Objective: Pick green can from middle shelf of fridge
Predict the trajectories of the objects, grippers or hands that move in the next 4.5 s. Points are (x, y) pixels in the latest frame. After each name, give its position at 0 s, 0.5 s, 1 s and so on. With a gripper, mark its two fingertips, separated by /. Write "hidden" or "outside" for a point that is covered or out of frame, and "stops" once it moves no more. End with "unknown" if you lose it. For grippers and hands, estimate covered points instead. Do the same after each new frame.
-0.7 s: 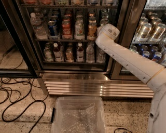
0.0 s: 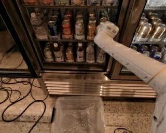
green can: (103, 26) hidden hidden hidden hidden (106, 52) (105, 56) (103, 62) (99, 70) (95, 78)
robot gripper: (97, 28)/(108, 29) (98, 28)/(109, 29) (99, 29)/(110, 30) (100, 34)/(111, 36) (100, 40)/(112, 43) (100, 47)/(112, 49) (99, 52)/(111, 55) (97, 58)/(109, 61) (93, 67)/(106, 70) (88, 75)/(102, 78)

